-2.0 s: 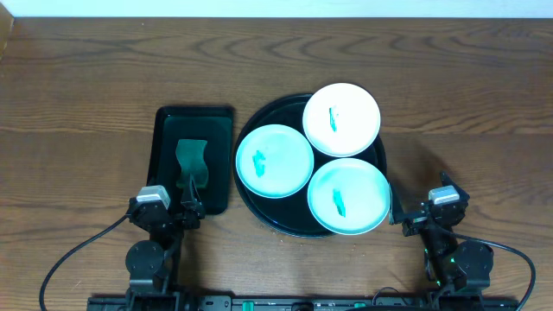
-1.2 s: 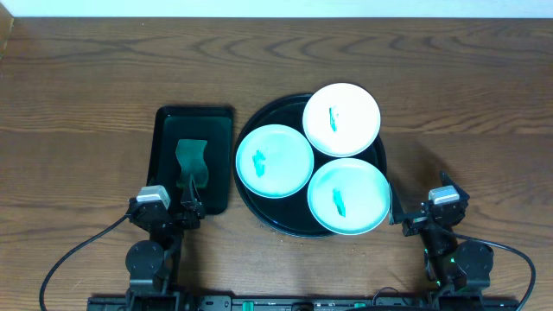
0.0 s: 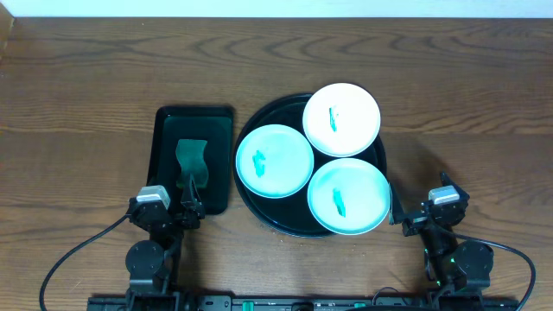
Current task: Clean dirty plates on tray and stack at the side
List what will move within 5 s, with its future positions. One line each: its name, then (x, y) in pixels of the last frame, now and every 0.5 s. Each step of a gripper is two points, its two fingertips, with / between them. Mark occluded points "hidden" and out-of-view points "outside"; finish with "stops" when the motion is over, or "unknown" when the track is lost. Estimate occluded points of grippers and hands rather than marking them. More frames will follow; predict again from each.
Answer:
robot's left gripper: (157, 178)/(191, 175) (157, 177)/(191, 175) (157, 177)/(191, 175) (160, 179)/(193, 177) (146, 137)/(184, 133) (164, 134)/(199, 130) (171, 140)/(205, 135) (166, 149)/(199, 143) (166, 155)/(199, 148) (166, 155)/(199, 148) (171, 157)/(202, 150)
robot's right gripper: (391, 183)/(438, 173) (391, 183)/(438, 173) (391, 183)/(438, 173) (393, 179)/(440, 168) (402, 155)/(454, 141) (380, 117)/(421, 105) (355, 116)/(385, 108) (317, 139)/(334, 140) (310, 155)/(321, 155) (309, 160)/(313, 160) (312, 156)/(312, 156)

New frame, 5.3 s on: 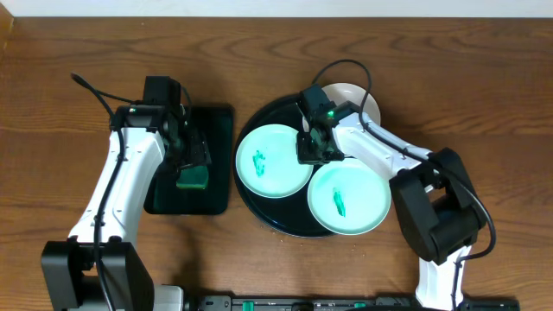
green sponge: (192, 164) (192, 164) (192, 164) (189, 157) (193, 147) (232, 148) (256, 158) (272, 162) (265, 163) (271, 162) (280, 162)
robot's left gripper: (174, 161)/(204, 154) (180, 157)/(204, 154) (189, 162)/(203, 160) (192, 163)/(195, 162) (185, 139)/(188, 138) (236, 136)/(239, 136) (257, 155)/(259, 155) (274, 158)/(277, 158) (260, 160)/(262, 160) (263, 163)/(265, 163) (275, 156)/(278, 156)

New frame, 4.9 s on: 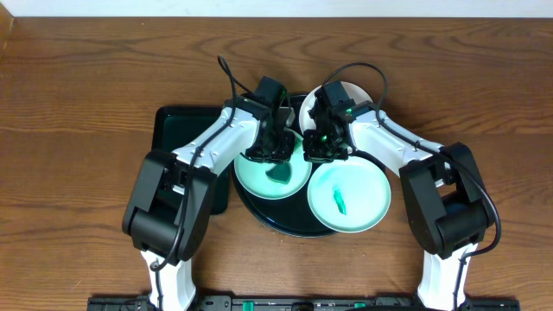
green sponge: (280, 162) (279, 162) (277, 162) (267, 163) (258, 162) (257, 157) (236, 145) (214, 132) (193, 120) stops
mint green plate: (273, 162) (273, 162) (273, 161) (273, 162) (272, 162) (271, 161) (274, 150) (277, 140) (280, 130) (290, 138) (321, 134)
robot's left gripper: (282, 156)/(285, 156) (263, 160)/(265, 160) (294, 163)/(296, 163) (246, 161)/(248, 161) (279, 173)/(281, 173) (258, 155)/(260, 155) (207, 110)/(210, 109) (189, 112)/(191, 111) (189, 110)/(191, 108) stops
robot's right gripper: (307, 158)/(307, 158) (307, 158)/(307, 158) (307, 158)/(307, 158) (307, 158)/(307, 158) (306, 158)/(306, 158) (306, 159)/(306, 159) (307, 161)/(307, 161) (309, 143)/(309, 143) (312, 129)/(312, 129) (310, 131)/(310, 131) (340, 115)/(340, 115)

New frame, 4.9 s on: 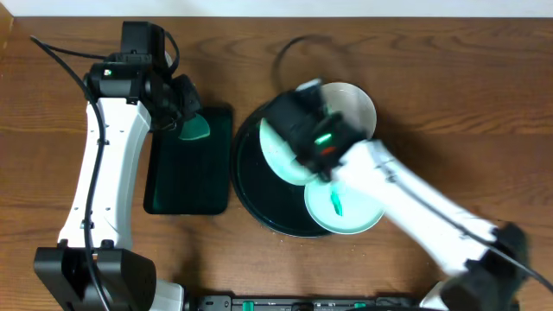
green sponge: (194, 117) (194, 117) (196, 118) (198, 119) (201, 119) (202, 119) (202, 122) (201, 125) (203, 128) (220, 136) (249, 159)
mint green plate: (298, 145) (412, 88) (416, 106) (420, 125) (423, 139) stops
mint green plate: (346, 195) (346, 195) (346, 195) (346, 195) (346, 195) (346, 195) (325, 189) (300, 181) (280, 175) (280, 173) (275, 169)
robot's left gripper: (189, 107)/(191, 106) (189, 107)/(191, 106) (189, 105)/(191, 104) (189, 104)/(191, 103) (198, 108)/(201, 107) (198, 108)/(201, 107) (198, 108)/(201, 107) (198, 112)/(201, 111) (198, 119)/(201, 118) (220, 127)/(222, 127) (254, 155)/(256, 154)
robot's right gripper: (329, 127)/(329, 127) (460, 103)/(460, 103) (467, 148)/(467, 148) (444, 157)/(458, 166) (378, 184)/(392, 187) (384, 204)/(391, 204) (378, 195)/(379, 195) (329, 173)/(329, 173) (316, 170)/(325, 172) (313, 168)/(313, 168) (311, 169)/(311, 169)

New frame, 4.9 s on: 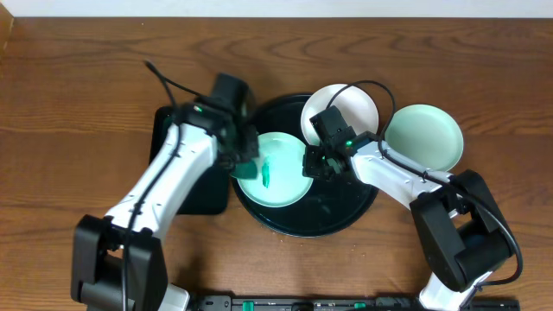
green sponge: (245, 157) (264, 164) (284, 171) (262, 169) (282, 185) (264, 168) (280, 182) (269, 175) (257, 156) (240, 141) (199, 144)
mint green plate: (275, 169) (274, 169) (274, 169) (274, 169) (274, 171) (272, 165) (273, 171) (272, 169) (271, 167) (276, 169) (287, 171)
robot's left gripper: (247, 150)/(249, 150) (264, 168)/(266, 167) (287, 165)/(290, 165) (252, 171)/(254, 170) (289, 182)/(291, 183) (253, 164)/(256, 164) (289, 185)/(291, 186) (269, 155)/(271, 155) (248, 165)/(251, 165) (222, 124)/(224, 123) (181, 132)/(184, 131)

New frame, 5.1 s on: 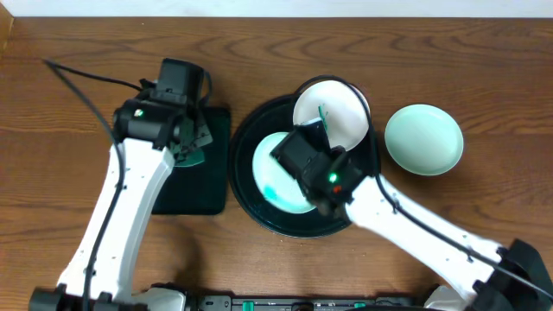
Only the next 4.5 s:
green sponge: (191, 145) (199, 143) (196, 138) (193, 137) (193, 137) (194, 137) (194, 137) (194, 137) (194, 138) (202, 141)
mint green plate: (289, 172) (301, 147) (307, 142) (331, 144) (384, 140) (426, 137) stops
white plate: (331, 117) (332, 117) (332, 117) (332, 117) (332, 117) (332, 117) (332, 117) (332, 119) (328, 125) (306, 149)
robot's left gripper: (184, 134)/(187, 133) (196, 131)/(198, 130) (186, 129)/(188, 128) (187, 126)/(189, 125) (187, 126)/(190, 125) (187, 127)/(190, 126) (187, 127)/(190, 126) (187, 127)/(190, 126) (187, 127)/(190, 126) (197, 131)/(199, 130)
robot's right gripper: (324, 160)/(324, 160) (330, 145)/(330, 145) (328, 147)/(328, 147) (383, 128)/(383, 128) (474, 145)/(474, 145) (450, 148)/(464, 157) (396, 90)/(417, 92) (359, 110)/(373, 107) (365, 117)/(365, 117) (333, 144)/(333, 144)

